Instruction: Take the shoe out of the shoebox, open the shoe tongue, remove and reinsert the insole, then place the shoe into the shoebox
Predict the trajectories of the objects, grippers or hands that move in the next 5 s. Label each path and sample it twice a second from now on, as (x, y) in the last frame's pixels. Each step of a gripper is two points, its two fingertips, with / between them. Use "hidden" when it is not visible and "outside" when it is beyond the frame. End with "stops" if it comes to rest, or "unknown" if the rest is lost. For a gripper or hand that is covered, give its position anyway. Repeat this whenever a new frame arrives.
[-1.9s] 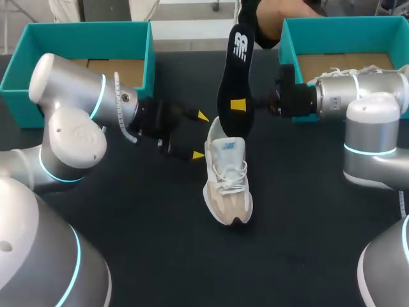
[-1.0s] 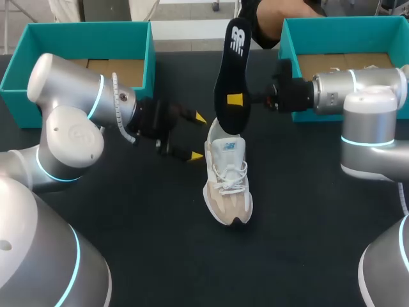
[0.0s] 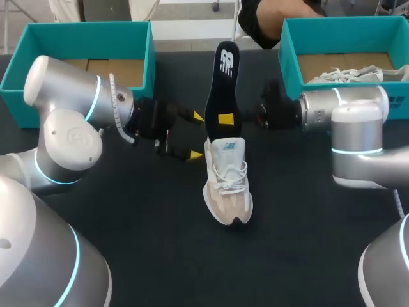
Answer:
black insole with white logo: (224, 100) (221, 114) (220, 120) (222, 120) (223, 120) (223, 126) (224, 131) (224, 132) (224, 137) (224, 142) (224, 148)
robot's right gripper: (218, 122)/(218, 121) (216, 137)/(216, 136) (216, 143)/(216, 143) (216, 138)/(217, 137) (219, 133)/(219, 132) (220, 145)/(220, 145) (219, 143)/(219, 142) (221, 135)/(221, 135) (220, 149)/(220, 149) (221, 137)/(221, 136) (220, 141)/(220, 141)

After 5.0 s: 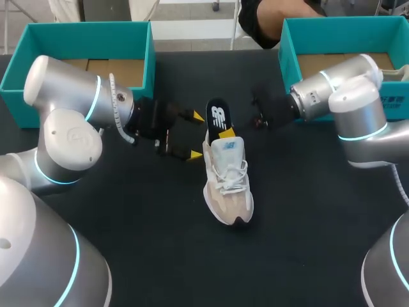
black insole with white logo: (224, 148) (225, 154) (225, 154) (226, 164) (226, 163) (227, 168) stops
robot's left gripper: (202, 127)/(200, 157) (202, 127)/(200, 157) (202, 127)/(200, 157) (202, 127)/(200, 157) (202, 127)/(200, 157) (202, 127)/(200, 157) (202, 127)/(200, 157) (202, 127)/(200, 157) (202, 127)/(200, 157) (202, 127)/(200, 157) (195, 122)/(192, 152)
robot's right gripper: (220, 141)/(220, 141) (220, 148)/(220, 148) (219, 137)/(220, 137) (217, 151)/(217, 152) (218, 142)/(219, 142) (219, 145)/(219, 145) (219, 147)/(220, 147) (214, 136)/(216, 136) (215, 112)/(216, 111) (230, 109)/(232, 109) (242, 120)/(242, 120)

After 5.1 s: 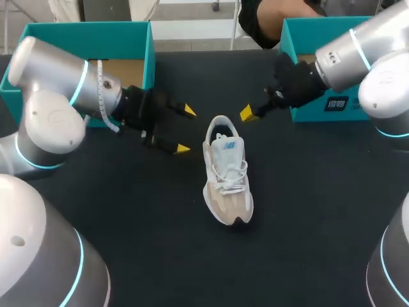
robot's left gripper: (193, 121)/(188, 151) (173, 101)/(167, 133) (160, 90)/(156, 122) stops
robot's right gripper: (242, 121)/(242, 121) (244, 121)/(244, 121) (238, 125)/(238, 125) (237, 123)/(237, 123) (229, 133)/(229, 133) (224, 146)/(224, 146) (223, 154)/(223, 154) (224, 146)/(224, 146) (223, 149)/(223, 149) (226, 149)/(226, 149) (216, 156)/(233, 155)

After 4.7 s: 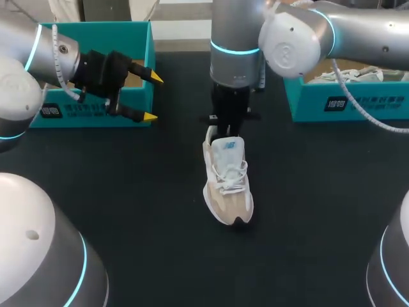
white and beige sneaker: (228, 171) (228, 171) (228, 171) (228, 171) (228, 171) (228, 171) (228, 171) (228, 171) (228, 171) (227, 171) (226, 162)
robot's right gripper: (225, 155)/(226, 155) (210, 157)/(236, 156) (208, 154)/(240, 152) (210, 146)/(242, 144) (224, 155)/(232, 155) (223, 141)/(237, 138) (219, 135)/(244, 118) (218, 133)/(231, 108) (224, 137)/(225, 110) (224, 138)/(224, 120) (225, 133)/(226, 129)

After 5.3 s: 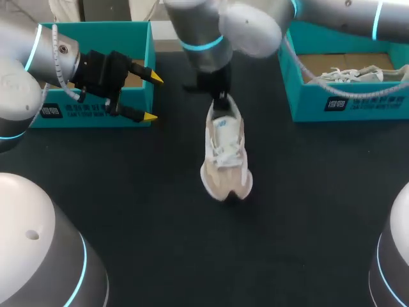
white and beige sneaker: (226, 149) (252, 93) (265, 79) (282, 64) (313, 46) (347, 29) (381, 11) (388, 9) (389, 11) (371, 5) (366, 1)
black insole with white logo: (226, 152) (252, 96) (265, 81) (282, 67) hidden hidden hidden hidden hidden hidden hidden
robot's right gripper: (227, 114)/(227, 111) (245, 56)/(245, 52) (259, 36)/(259, 31) (271, 31)/(271, 27) (331, 4)/(331, 0) outside outside outside outside outside outside

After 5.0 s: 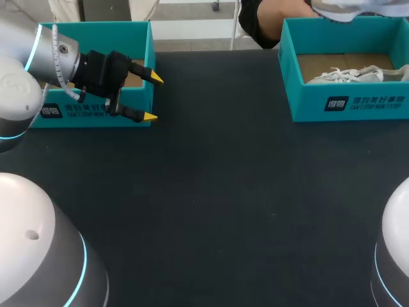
white and beige sneaker: (366, 1) (360, 10) (355, 29) (352, 38) (348, 45) (346, 51) stops
robot's left gripper: (160, 88)/(156, 119) (160, 88)/(156, 119) (160, 88)/(156, 119) (160, 88)/(156, 119) (160, 88)/(156, 119) (160, 88)/(156, 119) (160, 88)/(156, 119) (160, 88)/(156, 119) (160, 88)/(156, 119) (154, 74)/(155, 103) (137, 68)/(151, 89)
robot's right gripper: outside outside (406, 26)/outside (399, 34)/(404, 34) (394, 44)/(398, 43) (387, 54)/(391, 53) (382, 57)/(396, 56) (372, 47)/(402, 44) (368, 32)/(400, 32) (369, 33)/(403, 33) (369, 34)/(403, 34)

